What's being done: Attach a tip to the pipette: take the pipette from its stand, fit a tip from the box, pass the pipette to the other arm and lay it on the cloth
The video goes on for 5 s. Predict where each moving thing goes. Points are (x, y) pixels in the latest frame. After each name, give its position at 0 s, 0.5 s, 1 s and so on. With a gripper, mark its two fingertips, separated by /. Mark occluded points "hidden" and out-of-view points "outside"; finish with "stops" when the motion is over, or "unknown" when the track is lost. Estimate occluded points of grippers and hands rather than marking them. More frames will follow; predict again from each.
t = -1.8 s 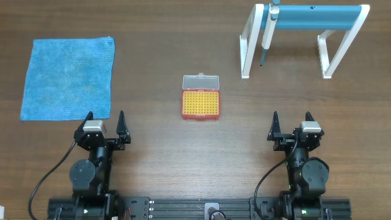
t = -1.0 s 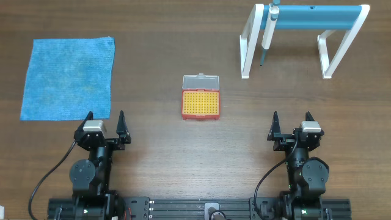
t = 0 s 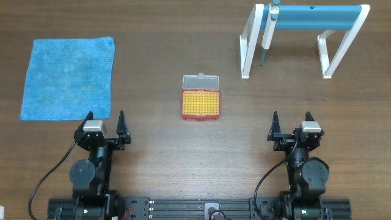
white and blue pipette: (269, 29) (269, 29) (269, 29) (269, 29) (275, 28) (277, 26) (255, 38) (230, 54) (204, 69) (198, 71) (198, 70)
right gripper: (276, 111)/(308, 112) (274, 111)/(307, 111) (268, 78)/(299, 78) (263, 45)/(292, 44) (266, 35)/(286, 36) (267, 34)/(280, 35) (245, 47)/(259, 46) (219, 62)/(233, 60) (193, 78)/(207, 74) (188, 79)/(202, 76) (189, 78)/(203, 76)

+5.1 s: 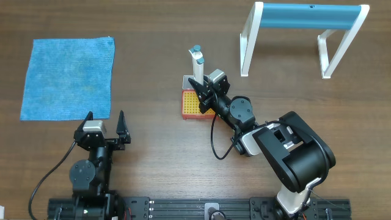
white and blue pipette: (199, 70) (199, 70) (199, 71) (199, 71) (197, 74) (194, 78) (191, 78) (191, 71) (173, 77) (178, 68) (170, 85)
red tip box with clear lid: (200, 97) (200, 97) (200, 97) (201, 98) (203, 98) (206, 98) (208, 100) stops
yellow pipette tip: hidden hidden hidden hidden hidden hidden hidden hidden hidden (188, 129) (191, 145)
left gripper: (91, 111)/(122, 111) (91, 111)/(122, 111) (91, 111)/(122, 111) (91, 111)/(122, 111) (91, 111)/(122, 111) (91, 111)/(122, 111) (91, 111)/(122, 111) (91, 111)/(122, 111) (91, 111)/(122, 111) (104, 111)/(131, 112) (140, 115)/(147, 114)
right gripper: (189, 78)/(203, 76) (188, 78)/(203, 75) (189, 79)/(203, 76) (189, 80)/(203, 77) (188, 82)/(202, 78) (188, 85)/(200, 79) (186, 85)/(197, 79) (184, 77)/(197, 70) (170, 94)/(183, 84) (167, 86)/(173, 87) (162, 105)/(167, 104)

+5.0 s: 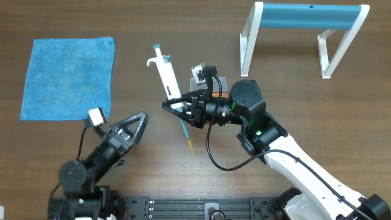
white and blue pipette: (170, 85) (167, 89) (167, 89) (145, 78) (66, 50) (60, 45) (66, 61) (64, 64) stops
yellow pipette tip: (191, 145) (192, 149) (192, 149) (176, 132) (98, 99) hidden hidden hidden hidden hidden (62, 105)
left gripper: (140, 115)/(147, 114) (166, 89)/(170, 90) (173, 89)/(177, 88) (150, 76)/(153, 73) (72, 48)/(76, 46) (55, 39)/(65, 38) (60, 55)/(71, 54) (52, 43)/(71, 43) (63, 63)/(84, 63) (86, 106)/(104, 104) (104, 134)/(123, 131)
right gripper: (162, 105)/(167, 104) (161, 109)/(166, 108) (161, 109)/(166, 108) (174, 112)/(180, 110) (219, 92)/(224, 93) (208, 101)/(214, 101) (210, 94)/(216, 95) (212, 86)/(218, 90) (228, 96)/(235, 102) (252, 117)/(262, 125) (271, 134)/(283, 144)

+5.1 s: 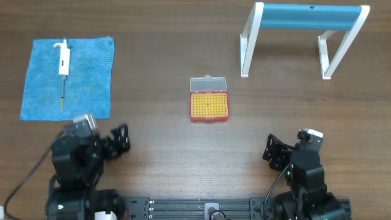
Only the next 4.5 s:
left gripper: (103, 128)/(126, 125) (88, 114)/(119, 108) stops
right gripper: (271, 134)/(283, 144) (271, 134)/(283, 144) (271, 134)/(283, 144) (280, 121)/(303, 127) (287, 109)/(319, 114) stops

